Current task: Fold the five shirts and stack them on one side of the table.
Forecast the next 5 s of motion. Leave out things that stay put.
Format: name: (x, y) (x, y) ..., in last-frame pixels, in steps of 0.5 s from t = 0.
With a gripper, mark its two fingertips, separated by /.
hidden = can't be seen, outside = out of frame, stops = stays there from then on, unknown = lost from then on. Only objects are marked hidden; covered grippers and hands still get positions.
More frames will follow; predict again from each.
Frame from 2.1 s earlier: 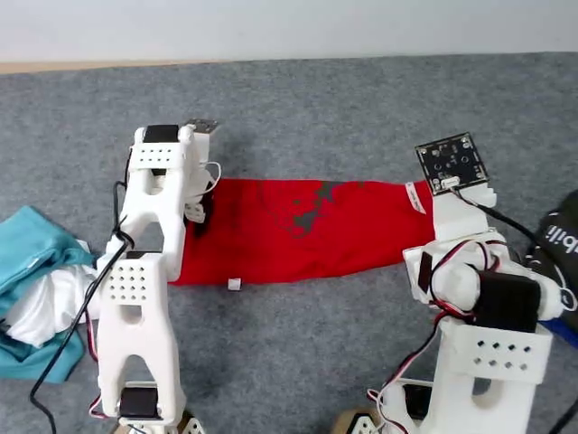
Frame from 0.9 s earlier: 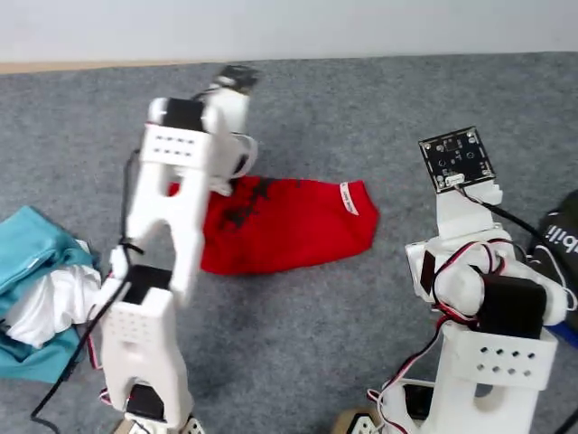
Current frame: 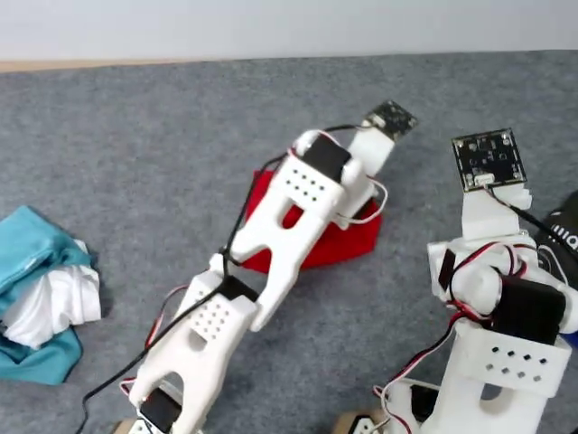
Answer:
red shirt: (309, 222) (306, 223) (306, 223) (306, 223) (306, 224) (306, 225) (307, 228) (309, 231) (308, 238) stops
left gripper: (355, 204)/(361, 209) (347, 202)/(371, 217) (238, 177)/(263, 185) (252, 226)/(273, 231) (261, 219)/(279, 225) (270, 212)/(284, 218) (302, 229)/(314, 235) (334, 246)/(344, 252) (319, 224)/(329, 229) (293, 231)/(303, 236) (327, 260)/(336, 266)

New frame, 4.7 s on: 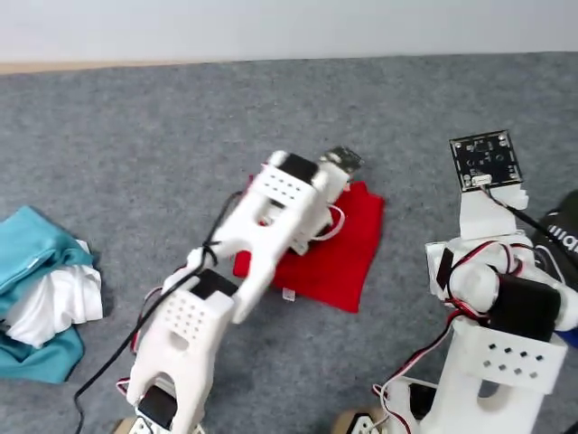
red shirt: (308, 240) (308, 241) (308, 241) (308, 241) (308, 241) (308, 241) (308, 241) (308, 241) (310, 230) (305, 230) (310, 221)
left gripper: (293, 246)/(303, 251) (350, 269)/(359, 276) (269, 211)/(279, 214) (176, 187)/(187, 189) (131, 208)/(142, 210) (116, 222)/(126, 223) stops
right gripper: (460, 250)/(469, 248) (460, 250)/(469, 248) (456, 250)/(465, 249) (418, 248)/(429, 246) (382, 212)/(402, 210) (365, 193)/(390, 191) (370, 200)/(387, 198) (375, 203)/(383, 201) (374, 178)/(380, 177) (363, 181)/(369, 180) (368, 168)/(375, 167)

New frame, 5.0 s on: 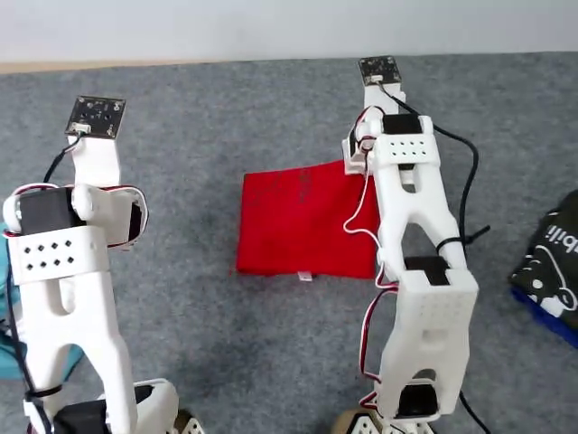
red shirt: (310, 221) (310, 222) (312, 223) (315, 225) (314, 225) (312, 224) (311, 225) (311, 226) (311, 226) (311, 228) (317, 231)
right gripper: (368, 168)/(375, 167) (372, 157)/(390, 156) (356, 198)/(369, 195) (340, 238)/(348, 235) (312, 235)/(320, 232) (285, 232)/(293, 229) (285, 245)/(292, 242) (309, 216)/(317, 213) (340, 204)/(351, 202) (341, 225)/(352, 223) (352, 227)/(363, 226)

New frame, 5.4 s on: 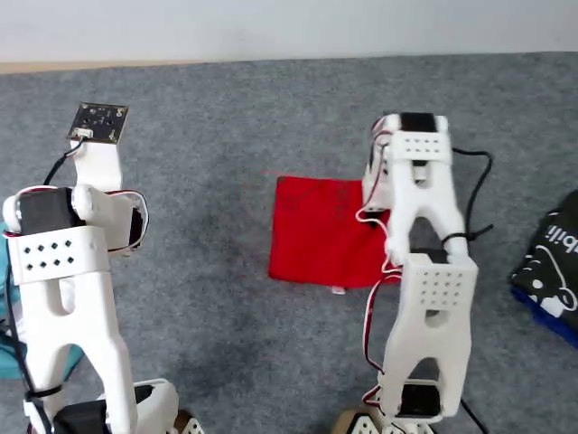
red shirt: (341, 231) (370, 217) (382, 207) (383, 204) (383, 204) (383, 204) (382, 204) (381, 204) (376, 200) (406, 209) (473, 219)
left gripper: (118, 232)/(129, 233) (118, 232)/(129, 233) (118, 232)/(129, 233) (118, 232)/(129, 233) (118, 232)/(129, 233) (118, 232)/(129, 233) (121, 240)/(131, 241) (122, 244)/(133, 246) (122, 244)/(133, 246) (120, 239)/(131, 241) (119, 238)/(130, 240)
right gripper: (378, 223)/(389, 224) (410, 203)/(418, 198) (417, 187)/(426, 178) (421, 159)/(433, 149) (422, 162)/(450, 164) (393, 184)/(434, 211) (383, 199)/(428, 231) (377, 207)/(419, 238) (381, 207)/(397, 219) (426, 214)/(435, 218) (485, 209)/(493, 212)

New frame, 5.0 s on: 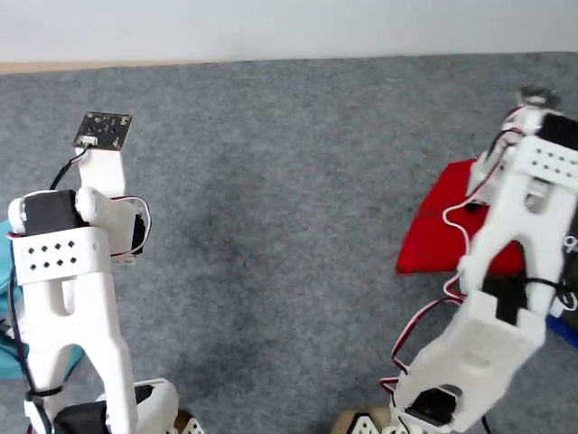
red shirt: (473, 219) (531, 223) (561, 235) (566, 247) (565, 261) stops
left gripper: (119, 238)/(130, 240) (119, 238)/(130, 240) (119, 238)/(130, 240) (119, 238)/(130, 240) (119, 238)/(130, 240) (119, 238)/(130, 240) (119, 238)/(130, 240) (119, 238)/(130, 240) (119, 238)/(130, 240) (114, 227)/(125, 229) (70, 227)/(82, 230)
right gripper: (485, 209)/(493, 212) (549, 215)/(557, 220) outside outside outside outside outside outside outside outside outside

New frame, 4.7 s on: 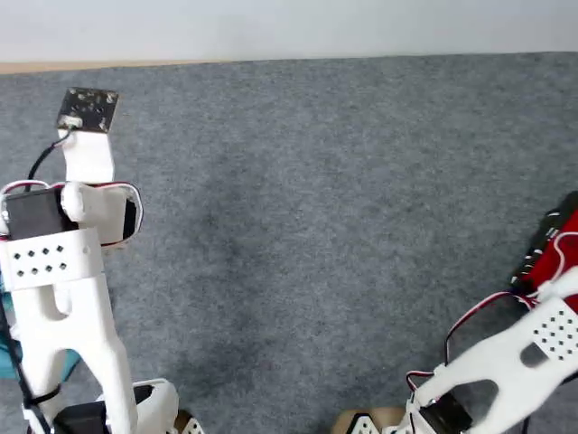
teal shirt: (34, 294) (34, 294) (34, 294) (34, 294) (34, 293) (36, 274) (68, 210) (202, 184) (302, 171) (262, 213) (237, 231)
left gripper: (110, 220)/(121, 222) (43, 232)/(56, 236) (14, 234)/(36, 244) (9, 242)/(32, 258) (13, 242)/(31, 256) (17, 206)/(23, 211) (31, 85)/(40, 87) (166, 40)/(175, 45) (261, 26)/(270, 32) (198, 131)/(205, 136) (144, 195)/(151, 199)
right gripper: outside outside (551, 247)/(568, 254) (531, 264)/(546, 271) (528, 267)/(543, 273) (530, 266)/(544, 272) (534, 265)/(548, 270) (524, 274)/(539, 279) (504, 280)/(519, 282) (445, 269)/(460, 263) (387, 264)/(406, 250)

